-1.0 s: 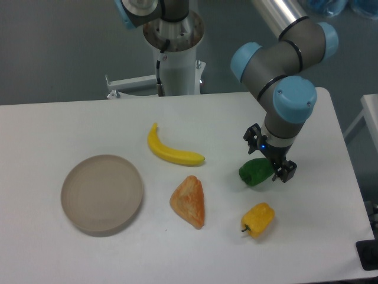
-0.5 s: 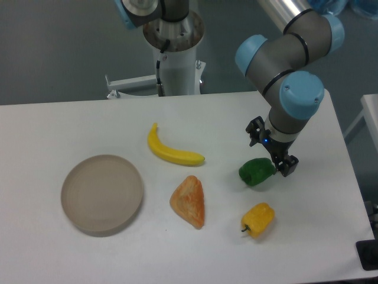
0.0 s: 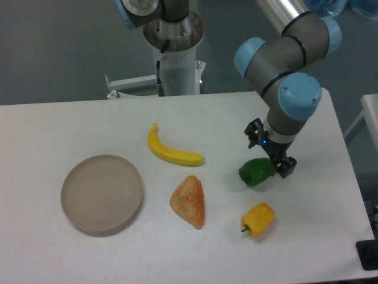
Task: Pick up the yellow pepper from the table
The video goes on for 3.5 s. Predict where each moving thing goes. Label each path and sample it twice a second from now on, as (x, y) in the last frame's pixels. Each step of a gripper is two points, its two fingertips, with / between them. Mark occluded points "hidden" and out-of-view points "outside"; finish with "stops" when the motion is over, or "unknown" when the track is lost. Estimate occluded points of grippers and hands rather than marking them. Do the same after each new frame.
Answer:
yellow bell pepper: (258, 220) (258, 220) (258, 220) (258, 220) (257, 220) (251, 217) (254, 194) (258, 164)
gripper: (273, 173)/(252, 148) (283, 187)/(257, 164) (280, 199)/(255, 175) (273, 225)/(248, 200) (265, 227)/(242, 202) (258, 225)/(242, 207) (250, 202)/(244, 196) (261, 167)/(255, 161)

